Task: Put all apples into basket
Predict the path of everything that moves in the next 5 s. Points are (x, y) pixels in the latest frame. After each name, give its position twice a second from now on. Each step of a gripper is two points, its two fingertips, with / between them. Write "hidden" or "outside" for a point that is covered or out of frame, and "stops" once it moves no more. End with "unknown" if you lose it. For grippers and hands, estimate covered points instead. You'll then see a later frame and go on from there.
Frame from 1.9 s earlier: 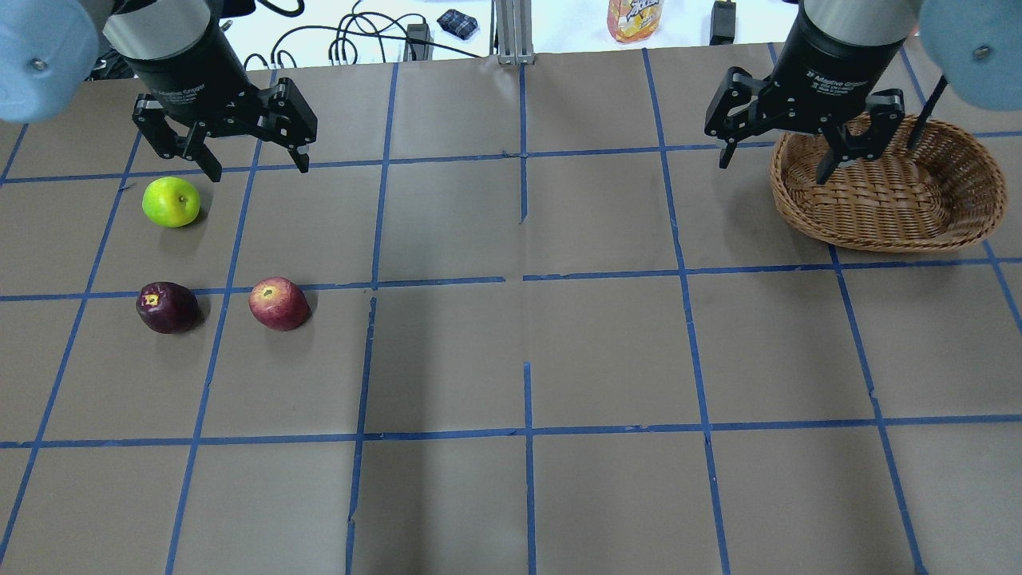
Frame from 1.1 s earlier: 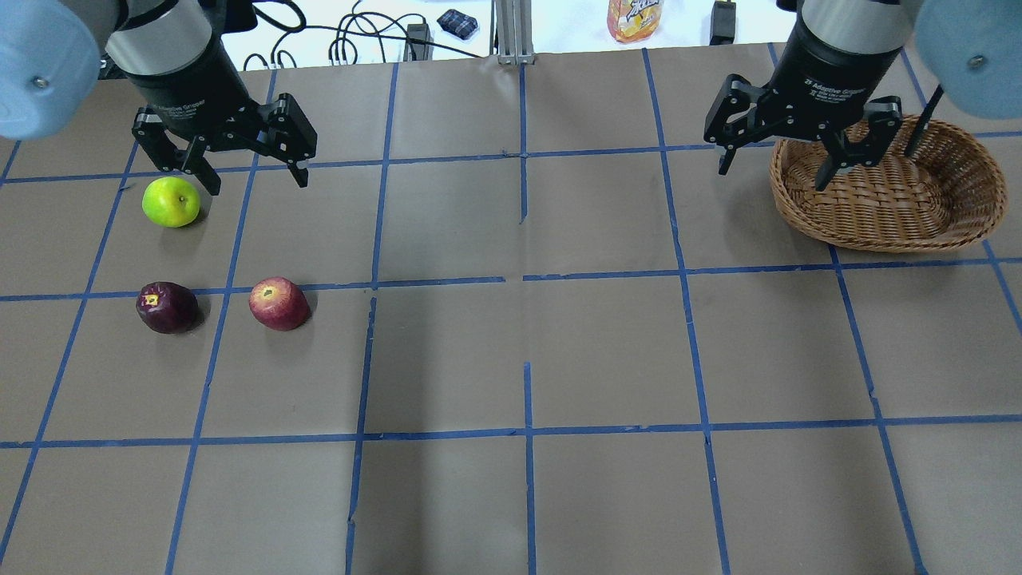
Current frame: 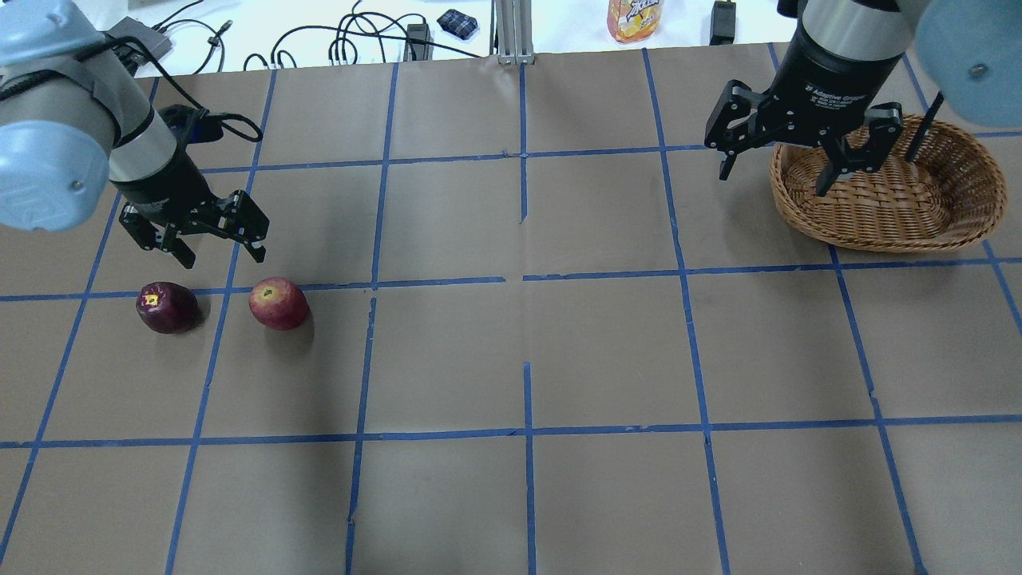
red apple: (278, 303) (278, 303) (278, 303) (278, 303) (278, 297) (318, 265) (409, 237) (472, 246) (519, 254) stops
robot's left gripper: (197, 261)/(262, 255) (220, 289)/(278, 284) (240, 300)/(294, 293) (252, 308)/(305, 301) (258, 294)/(301, 289) (285, 260)/(329, 254) (405, 228)/(450, 215) (481, 238)/(524, 225) (496, 256)/(539, 243) (466, 207)/(522, 189) (290, 159)/(355, 152)
robot's right gripper: (725, 175)/(813, 190) (725, 177)/(813, 191) (729, 175)/(818, 189) (743, 170)/(835, 182) (737, 171)/(829, 184) (732, 175)/(822, 189) (730, 191)/(820, 204) (721, 195)/(810, 206) (716, 198)/(803, 204) (694, 177)/(770, 185) (633, 180)/(699, 193)

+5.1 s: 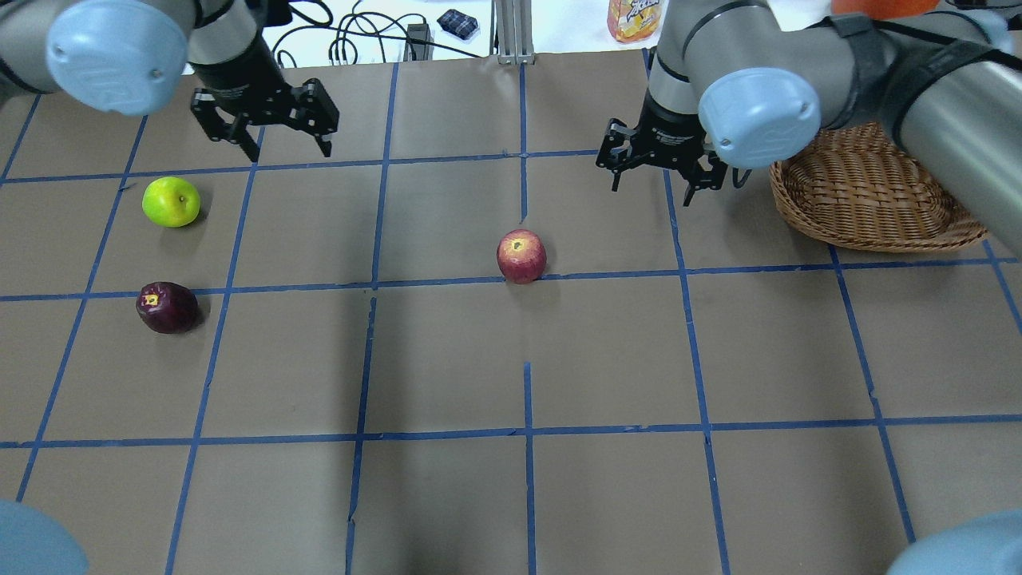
red apple: (521, 256) (521, 256) (520, 256) (514, 256) (514, 256) (514, 256) (515, 256) (534, 249) (652, 201) (771, 153) (898, 152)
dark purple apple: (168, 307) (168, 307) (168, 307) (168, 307) (168, 307) (168, 307) (168, 304) (170, 287) (219, 263) (269, 239) (400, 229)
robot's left gripper: (264, 158)/(330, 152) (130, 189)/(203, 180) (82, 243)/(147, 235) (90, 285)/(145, 277) (111, 296)/(164, 287) (136, 307)/(187, 298) (145, 312)/(192, 303) (136, 288)/(179, 282) (148, 252)/(193, 248) (234, 237)/(282, 233) (379, 230)/(427, 223)
robot's right gripper: (620, 185)/(684, 199) (543, 215)/(598, 235) (502, 234)/(553, 258) (486, 241)/(536, 264) (487, 248)/(536, 270) (486, 239)/(536, 261) (488, 248)/(536, 270) (498, 249)/(541, 267) (539, 199)/(586, 219) (729, 153)/(789, 167) (869, 154)/(930, 159)

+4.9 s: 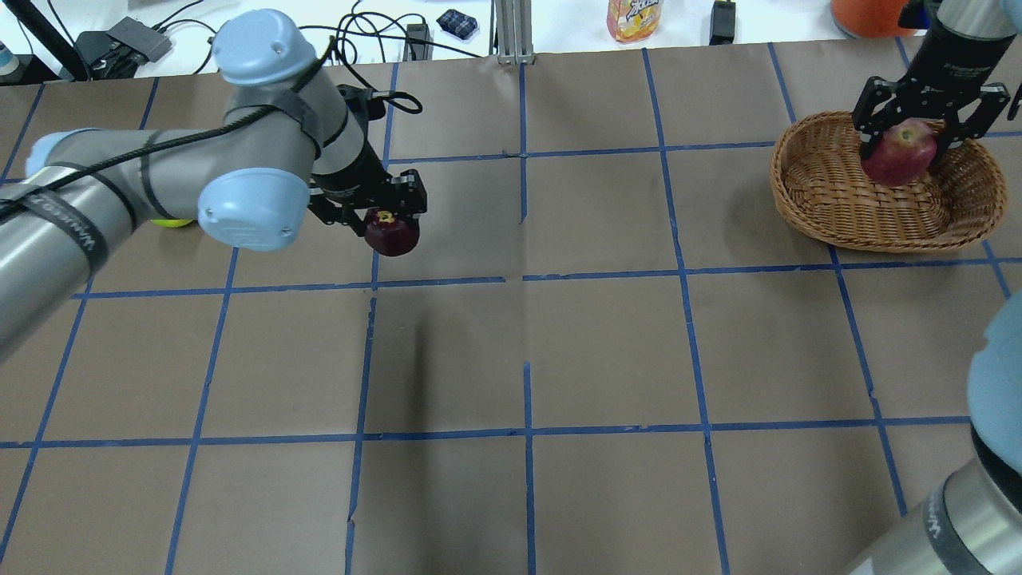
red apple: (899, 152) (887, 158) (881, 178) (880, 188) (880, 192) (880, 192) (880, 192) hidden hidden (880, 192) (880, 192)
dark purple apple: (391, 230) (470, 226) (506, 240) (516, 247) stops
robot's left gripper: (365, 231)/(413, 225) (449, 231)/(494, 217) (488, 247)/(531, 229) (478, 233)/(531, 210) (355, 177)/(418, 162) (154, 160)/(219, 158) (83, 196)/(133, 182) (103, 200)/(143, 185) (131, 206)/(167, 195) (153, 200)/(188, 191) (155, 194)/(189, 187)
robot's right gripper: (865, 155)/(926, 160) (859, 160)/(914, 162) (851, 181)/(902, 183) (856, 190)/(911, 192) (868, 169)/(931, 169) (783, 127)/(854, 134) (613, 151)/(676, 166) (534, 182)/(589, 202) (503, 202)/(554, 224) (497, 220)/(547, 240) (491, 237)/(541, 256)

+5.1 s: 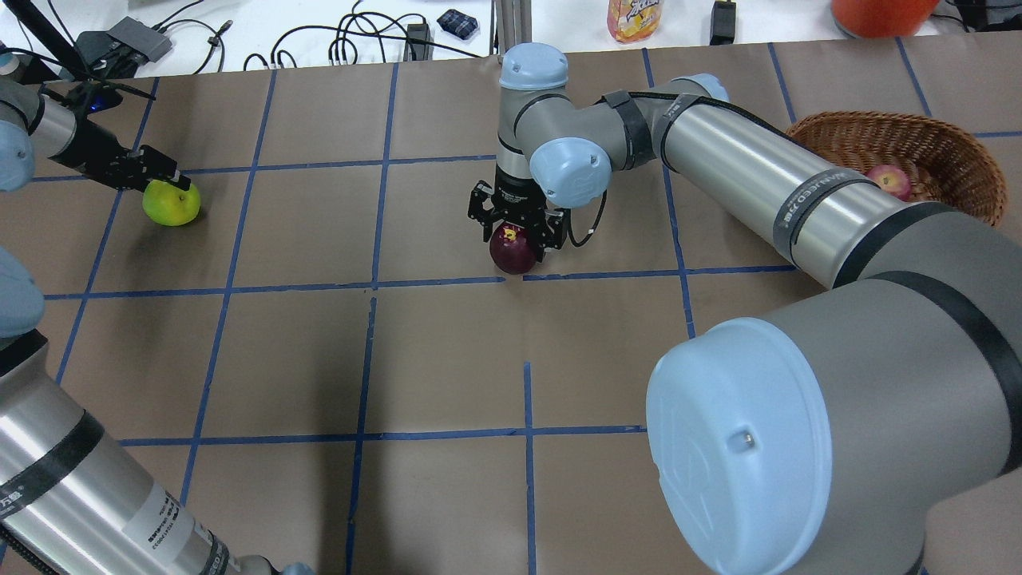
dark purple apple: (514, 248) (516, 237) (643, 169) (844, 137) (938, 141) (955, 157) (954, 173) stops
green apple: (171, 200) (174, 178) (233, 161) (376, 162) (467, 193) (497, 221) (505, 240) stops
robot's left gripper: (156, 191)/(188, 184) (162, 168)/(192, 163) (213, 152)/(247, 146) (349, 152)/(389, 140) (457, 186)/(499, 175) (482, 216)/(523, 206) (489, 237)/(533, 226) (451, 187)/(509, 173) (335, 131)/(402, 122) (264, 149)/(338, 145) (250, 154)/(326, 151)
robot's right gripper: (490, 240)/(540, 258) (495, 237)/(539, 253) (604, 169)/(655, 184) (826, 134)/(884, 136) (919, 143)/(975, 139) (918, 165)/(969, 159) (919, 179)/(972, 173) (948, 171)/(1011, 167) (893, 124)/(970, 130) (698, 133)/(769, 147) (560, 172)/(615, 193)

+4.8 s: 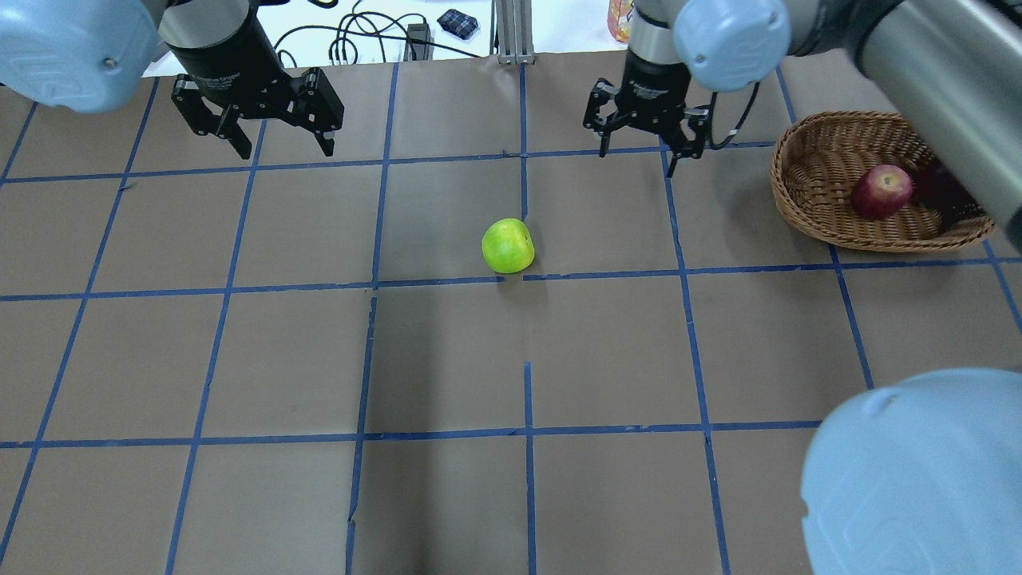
green apple: (508, 246) (508, 246) (508, 246) (502, 251) (491, 249) (625, 199) (778, 142) (846, 143) (862, 175) (848, 208) (849, 208)
robot's right gripper: (604, 156)/(665, 175) (513, 195)/(565, 216) (483, 216)/(535, 233) (474, 239)/(525, 252) (473, 248)/(517, 258) (507, 202)/(552, 214) (732, 131)/(786, 139) (839, 140)/(893, 145) (827, 169)/(878, 175) (816, 176)/(876, 181) (844, 142)/(918, 150)

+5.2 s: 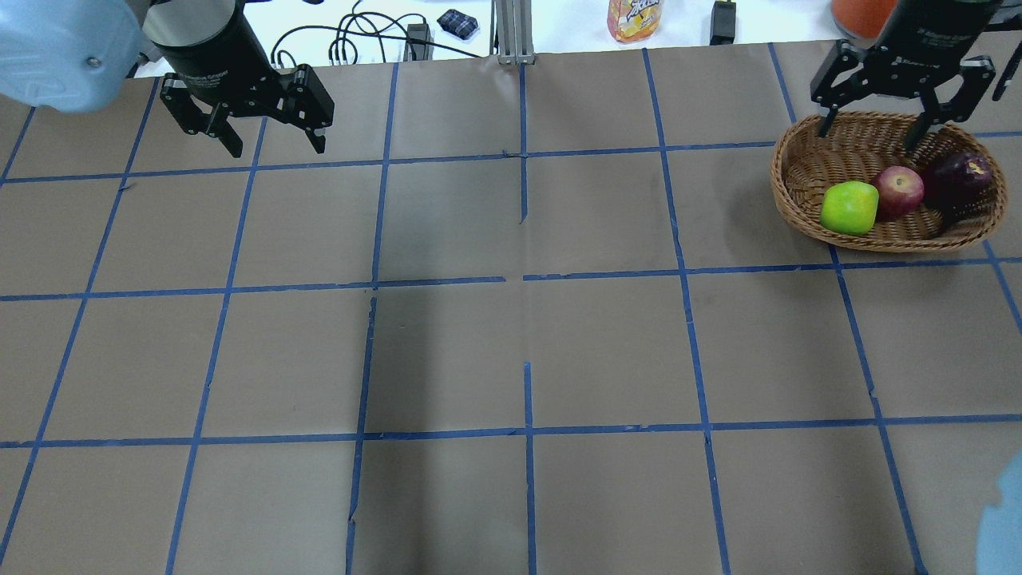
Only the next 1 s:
robot's right gripper: (820, 136)/(901, 148) (735, 196)/(822, 205) (737, 218)/(829, 226)

